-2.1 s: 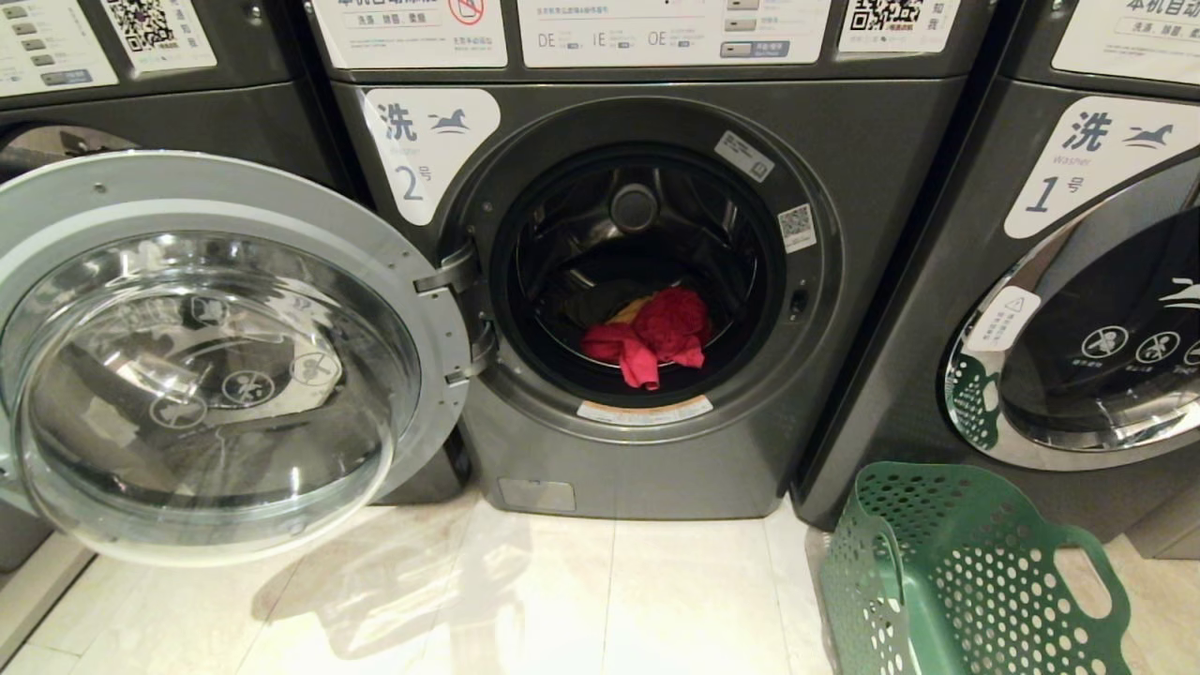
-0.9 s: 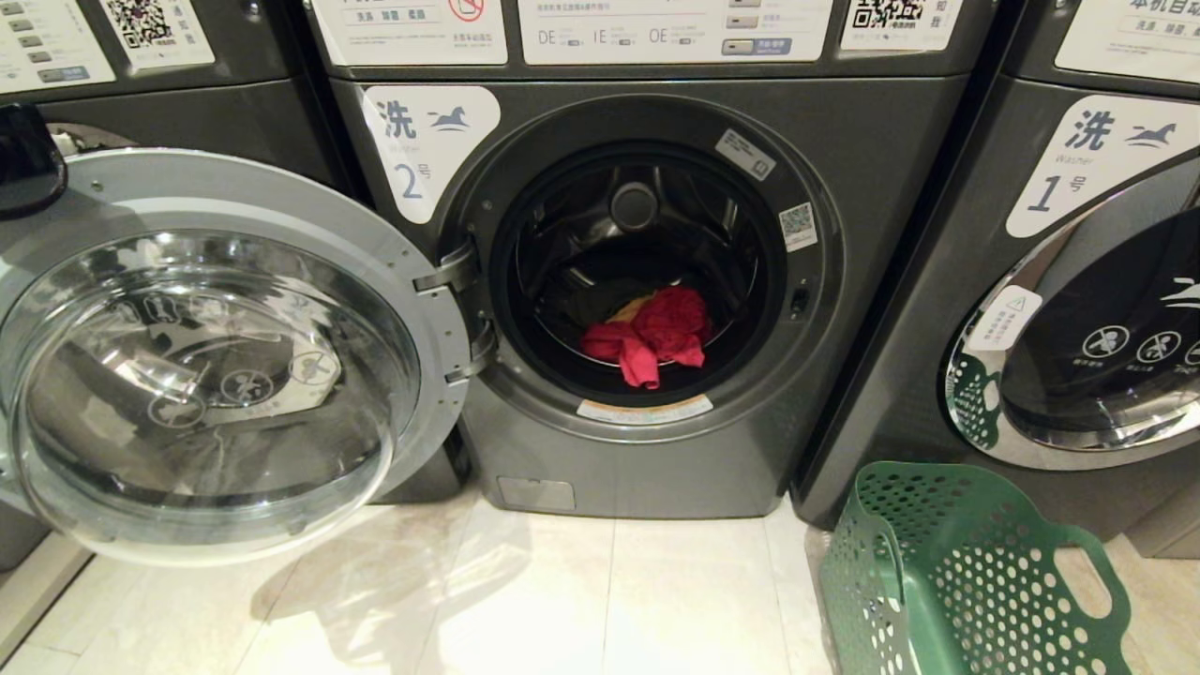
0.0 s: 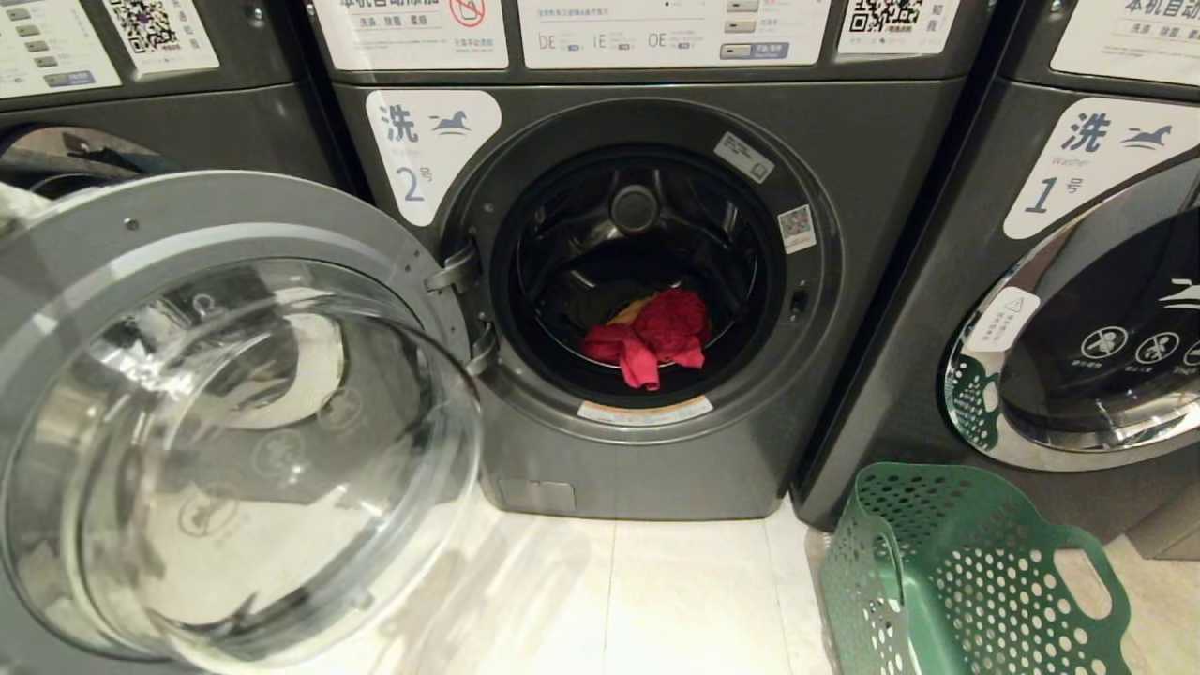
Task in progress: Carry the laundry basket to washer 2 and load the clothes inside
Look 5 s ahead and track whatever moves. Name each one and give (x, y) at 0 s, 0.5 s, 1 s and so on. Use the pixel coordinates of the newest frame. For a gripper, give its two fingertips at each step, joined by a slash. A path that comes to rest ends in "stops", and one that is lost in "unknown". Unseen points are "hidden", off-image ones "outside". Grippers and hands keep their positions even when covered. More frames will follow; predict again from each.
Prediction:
round glass washer door: (214, 427) (479, 428) (641, 319) (641, 277) stops
robot's left gripper: (115, 249)/(119, 248) (267, 266)/(270, 265) (550, 55)/(554, 55) outside outside outside outside outside (287, 114)/(293, 115) (204, 512)/(210, 513) outside
robot's right gripper: outside outside outside (1181, 482)/(1184, 481) (849, 355)/(852, 355) (801, 338)/(803, 338) (796, 313)/(798, 313) (798, 303)/(801, 303) (837, 388)/(839, 387) (983, 644)/(987, 642) outside

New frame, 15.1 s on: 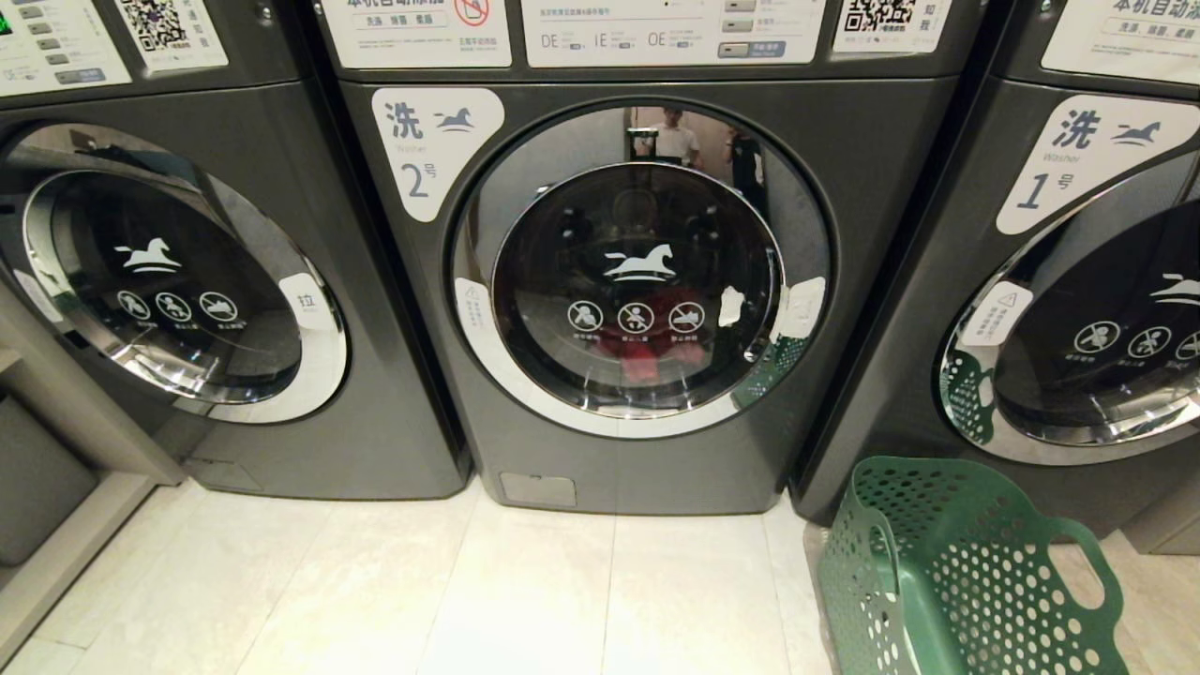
round glass washer door: (641, 272) (641, 272) (641, 272) (641, 272) (641, 272) (641, 272) (641, 272) (641, 278) (639, 312) (637, 354) (637, 388)

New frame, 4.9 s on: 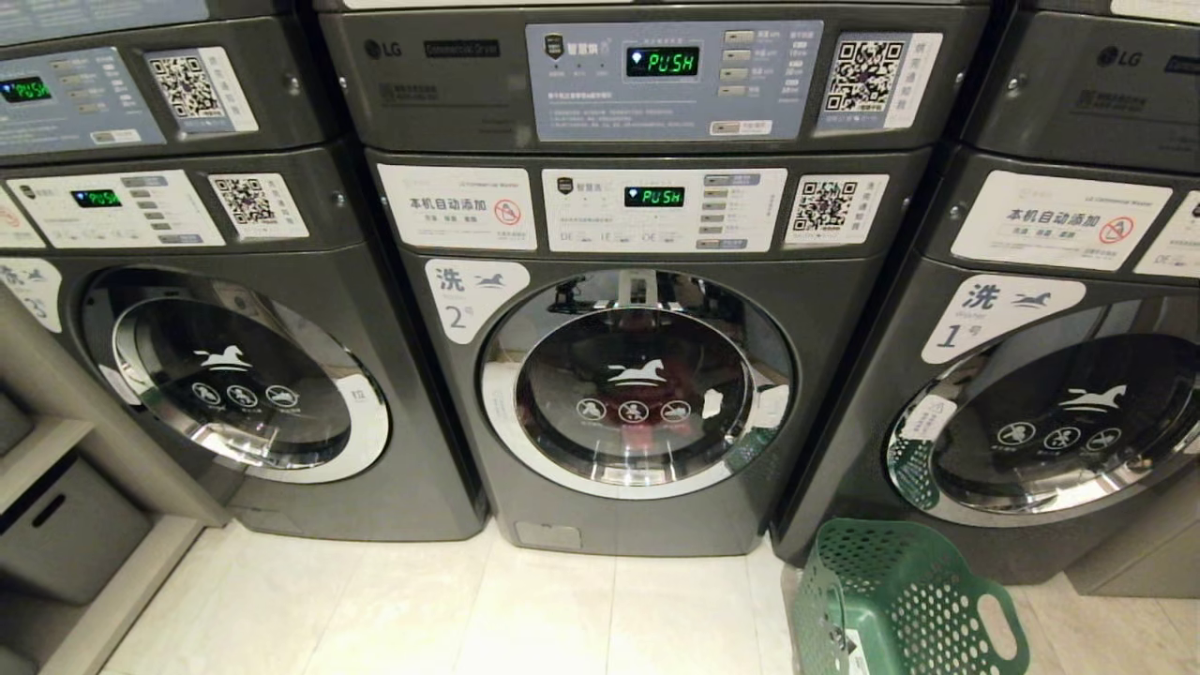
round glass washer door: (637, 384) (637, 413) (637, 442) (637, 461) stops
robot's right gripper: outside outside outside outside (925, 406)/(928, 403) (780, 343)/(783, 341) (743, 317)/(746, 316) (729, 301)/(732, 300) (735, 311)/(738, 311) (740, 351)/(743, 350) (743, 335)/(746, 335)

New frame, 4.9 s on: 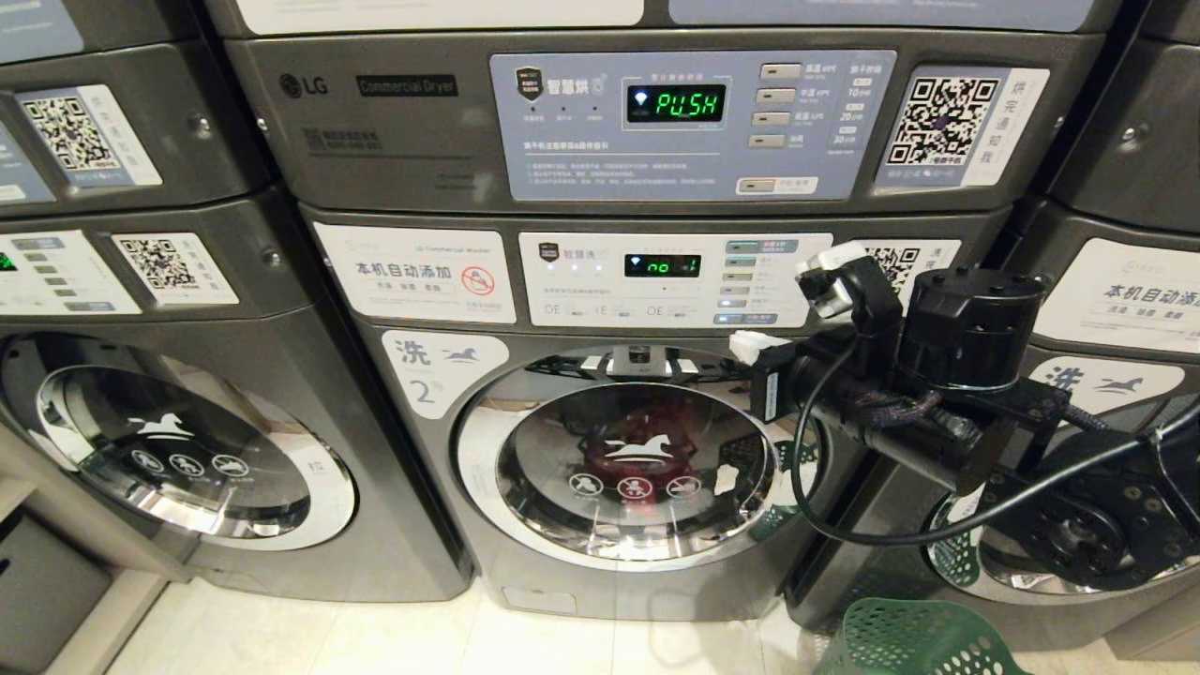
robot's right gripper: (741, 333)/(744, 332) (745, 333)/(748, 333) (736, 317)/(739, 316) (728, 320)/(731, 319) (733, 314)/(736, 314) (741, 310)/(744, 310) (753, 317)/(756, 317) (764, 343)/(767, 342) (935, 453)/(938, 452) (1189, 657)/(1193, 656) outside

